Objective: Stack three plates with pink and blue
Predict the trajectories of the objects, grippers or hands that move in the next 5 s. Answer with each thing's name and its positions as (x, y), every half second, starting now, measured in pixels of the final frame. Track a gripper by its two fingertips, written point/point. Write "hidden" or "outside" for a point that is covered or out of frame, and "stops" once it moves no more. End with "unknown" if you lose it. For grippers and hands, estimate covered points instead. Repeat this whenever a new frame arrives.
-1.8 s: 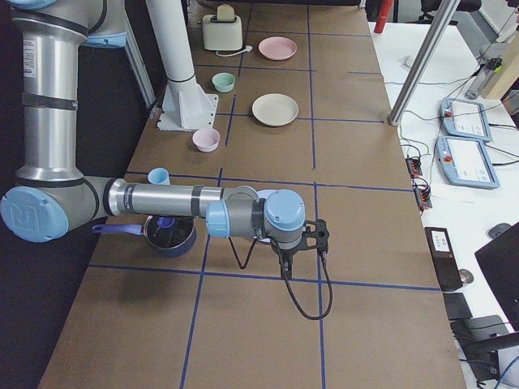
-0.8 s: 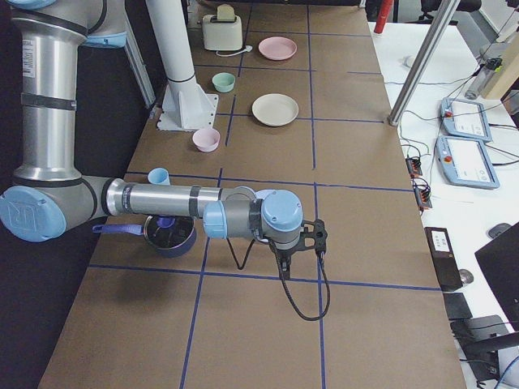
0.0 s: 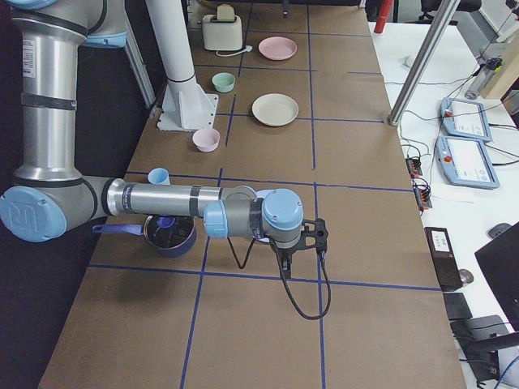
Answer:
pink plate: (277, 48) (277, 48) (277, 48) (278, 47) (278, 44) (282, 41) (295, 34) (294, 58) (290, 88) (285, 97) (280, 103)
robot's left gripper: (285, 14)/(285, 20) (281, 28)/(282, 34) (279, 35)/(280, 41) (278, 38)/(278, 42) (276, 40)/(276, 41) (278, 30)/(278, 31) (292, 27)/(292, 27) (295, 51)/(295, 51) (279, 83)/(280, 83) (273, 89)/(273, 89) (271, 89)/(272, 89)
robot's right gripper: (285, 241)/(286, 271) (285, 240)/(286, 269) (286, 239)/(287, 268) (285, 239)/(286, 268) (285, 239)/(287, 268) (287, 236)/(288, 265) (288, 232)/(290, 262) (291, 233)/(292, 262) (290, 233)/(292, 262) (291, 231)/(292, 260) (291, 228)/(292, 256)

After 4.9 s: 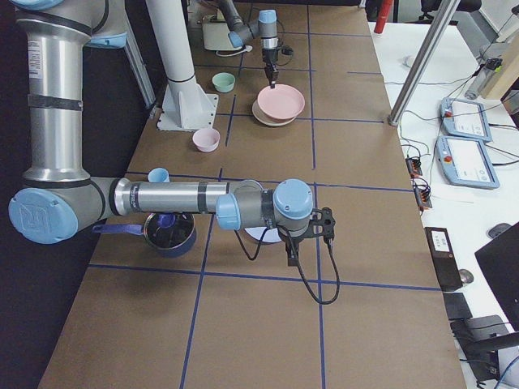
blue plate: (271, 216) (271, 216) (271, 216) (271, 216) (271, 216) (271, 216) (275, 210) (288, 181) (306, 139) (302, 92) (291, 93)
robot's left gripper: (271, 89)/(272, 89) (265, 79)/(271, 83) (262, 62)/(266, 68) (263, 50)/(265, 57) (267, 46)/(269, 53) (269, 43)/(272, 50) (270, 42)/(273, 50) (280, 30)/(282, 39) (291, 14)/(290, 24) (296, 7)/(294, 17) (300, 5)/(297, 13)
robot's right gripper: (291, 229)/(292, 257) (290, 222)/(291, 248) (281, 222)/(280, 245) (275, 227)/(273, 250) (271, 233)/(269, 255) (271, 240)/(269, 252) (272, 238)/(271, 240) (282, 212)/(282, 214) (305, 147)/(305, 148) (296, 106)/(296, 107) (279, 104)/(279, 105)

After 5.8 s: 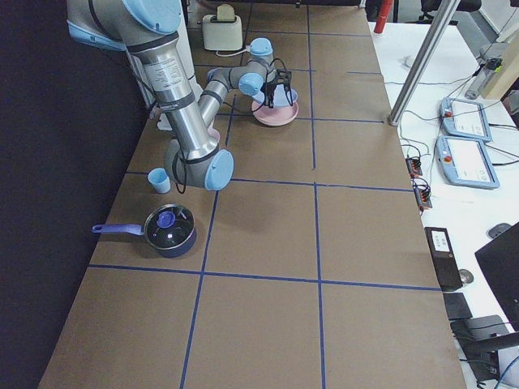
blue plate: (275, 95) (275, 105) stops
robot's right gripper: (271, 107)/(271, 108) (273, 108)/(273, 110) (275, 103)/(273, 116) (289, 113)/(290, 128) (305, 142)/(310, 159) (303, 174)/(308, 195) (292, 215)/(296, 242) (290, 243)/(293, 272) (287, 248)/(289, 277) stops

